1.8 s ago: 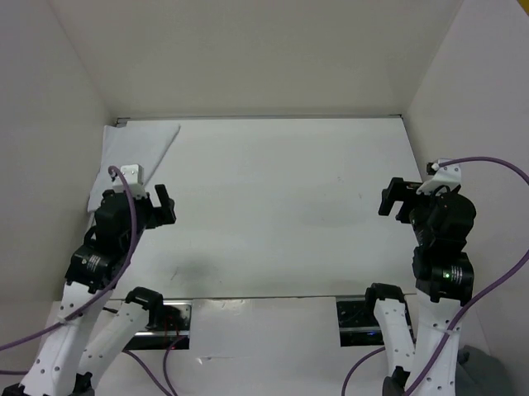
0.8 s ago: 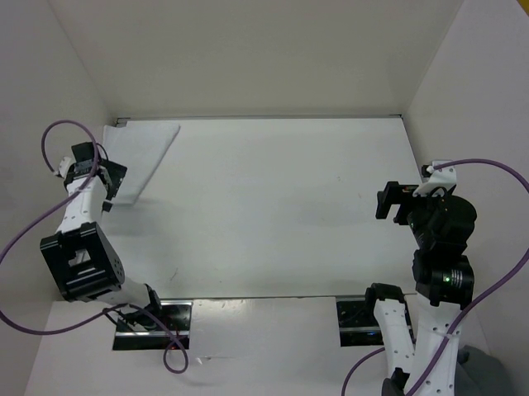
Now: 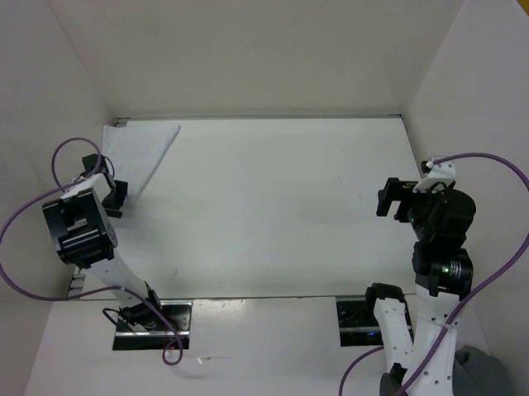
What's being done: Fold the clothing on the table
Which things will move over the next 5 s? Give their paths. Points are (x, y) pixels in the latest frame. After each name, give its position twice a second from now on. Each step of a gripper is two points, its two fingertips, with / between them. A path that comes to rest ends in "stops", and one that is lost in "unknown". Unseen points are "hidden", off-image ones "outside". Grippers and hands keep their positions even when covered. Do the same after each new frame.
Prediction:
white cloth garment: (129, 163) (129, 163) (140, 159) (186, 187) (202, 196) (202, 196) (202, 196) (202, 196) (201, 196) (225, 192) (267, 181)
robot's left gripper: (120, 214)/(124, 196) (119, 201)/(119, 200) (141, 182)/(141, 182) (206, 187)/(231, 180) (200, 208)/(224, 198) (224, 247)/(247, 237) (225, 256)/(244, 240) (239, 246)/(249, 232) (240, 241)/(241, 238) (243, 218)/(243, 218) (280, 126)/(280, 126)

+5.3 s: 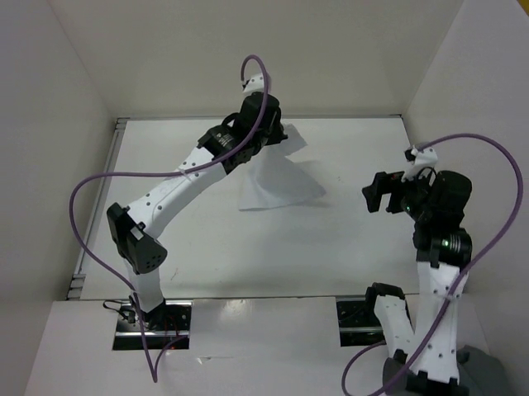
white cloth garment: (277, 172) (278, 169) (278, 168) (278, 174) (283, 184) (288, 194) (290, 198) (290, 198) (290, 198) (288, 195) (280, 187)
robot's left gripper: (281, 127)/(281, 127) (281, 121)/(281, 121) (280, 124)/(280, 124) (273, 132)/(273, 132) (263, 97)/(263, 97) (229, 217)/(249, 219) (232, 214)/(256, 215) (240, 238)/(262, 240) (263, 204)/(266, 204) (267, 194)/(267, 194) (249, 177)/(249, 177)
robot's right gripper: (364, 188)/(394, 182) (319, 186)/(336, 168) (305, 188)/(313, 177) (319, 166)/(319, 166) (340, 113)/(340, 113) (333, 207)/(352, 184) (335, 201)/(357, 183) (332, 215)/(350, 211) (333, 221)/(337, 221) (324, 210)/(324, 210) (303, 186)/(303, 186)

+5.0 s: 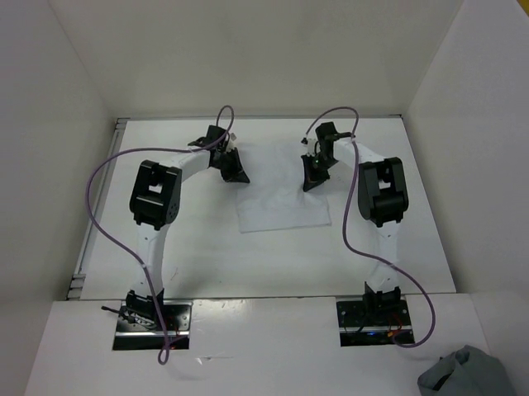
white cloth garment: (280, 187) (277, 177) (277, 177) (277, 177) (277, 177) (277, 180) (279, 190) (275, 192) (264, 185) stops
robot's left gripper: (249, 182)/(249, 182) (233, 173)/(241, 169) (232, 218)/(249, 212) (239, 220)/(255, 214) (240, 219)/(255, 213) (242, 219)/(242, 219) (235, 211)/(235, 211) (235, 185)/(235, 185) (210, 185)/(226, 173) (203, 193)/(219, 185) (208, 191)/(223, 183)
robot's right gripper: (305, 190)/(305, 190) (301, 185)/(314, 183) (326, 193)/(342, 192) (327, 202)/(340, 201) (321, 202)/(326, 202) (325, 206)/(325, 206) (334, 217)/(334, 217) (312, 162)/(312, 162) (286, 153)/(297, 149) (288, 137)/(300, 124) (280, 156)/(292, 144)

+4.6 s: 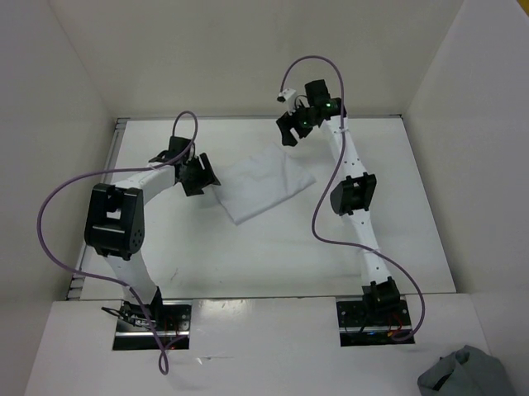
white cloth garment: (262, 184) (262, 184) (262, 186) (262, 196) (262, 207) (262, 213) (262, 212) (260, 207) (258, 201) (266, 210) (275, 224)
robot's left gripper: (204, 192)/(219, 184) (209, 190)/(224, 181) (214, 188)/(225, 182) (220, 188)/(221, 188) (221, 194)/(223, 193) (216, 196)/(230, 192) (218, 194)/(230, 190) (224, 190)/(224, 190) (219, 171)/(219, 171) (230, 197)/(230, 197) (231, 215)/(231, 215)
robot's right gripper: (283, 144)/(296, 131) (278, 155)/(291, 143) (276, 157)/(280, 153) (279, 159)/(279, 159) (290, 188)/(290, 188) (289, 194)/(301, 190) (295, 184)/(302, 182) (297, 184)/(297, 184) (307, 175)/(307, 175) (320, 194)/(320, 194) (328, 207)/(328, 207)

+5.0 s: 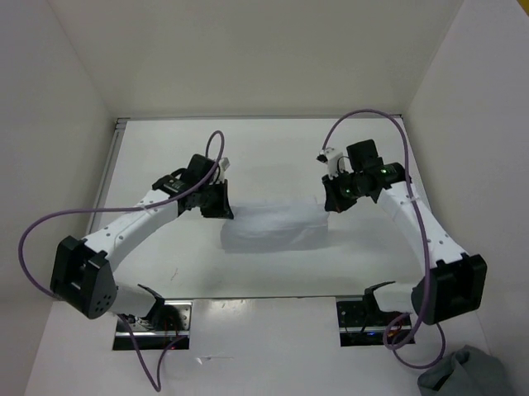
white cloth garment: (275, 225) (274, 227) (273, 226) (272, 225) (266, 224) (261, 223) (260, 220) (259, 217) (260, 216) (270, 214) (282, 212)
robot's left gripper: (231, 216)/(231, 216) (232, 225)/(232, 225) (230, 219)/(230, 219) (231, 207)/(231, 207) (212, 212)/(236, 211) (227, 183)/(241, 181) (243, 222)/(246, 222) (228, 214)/(230, 214) (213, 201)/(216, 200) (242, 198)/(248, 198) (268, 216)/(275, 217)
robot's right gripper: (327, 209)/(327, 209) (321, 217)/(321, 217) (318, 207)/(318, 207) (311, 194)/(311, 194) (304, 198)/(323, 193) (296, 191)/(296, 191) (291, 224)/(291, 224) (293, 222)/(293, 222) (294, 221)/(294, 221) (294, 219)/(297, 220) (309, 207)/(329, 206)

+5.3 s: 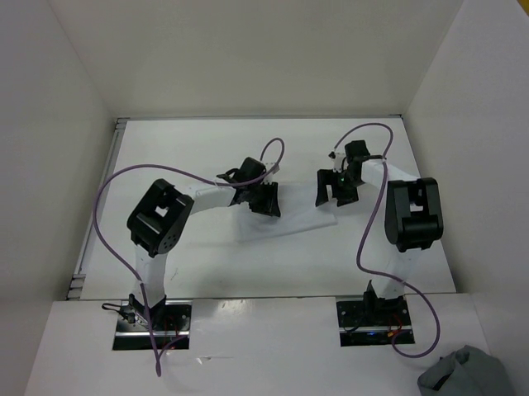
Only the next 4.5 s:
white cloth garment: (284, 211) (284, 211) (287, 210) (302, 205) (309, 193) (299, 198) (296, 201) (295, 202) stops
robot's left gripper: (273, 215)/(280, 215) (273, 214)/(280, 215) (270, 213)/(278, 214) (238, 207)/(247, 208) (257, 218)/(264, 218) (265, 215)/(273, 215) stops
robot's right gripper: (317, 205)/(337, 205) (314, 202)/(323, 203) (319, 207)/(319, 207) (332, 184)/(332, 184) (325, 176)/(325, 176) (302, 183)/(302, 183) (301, 188)/(301, 188) (287, 196)/(287, 196) (272, 204)/(287, 198) (298, 171)/(311, 167)

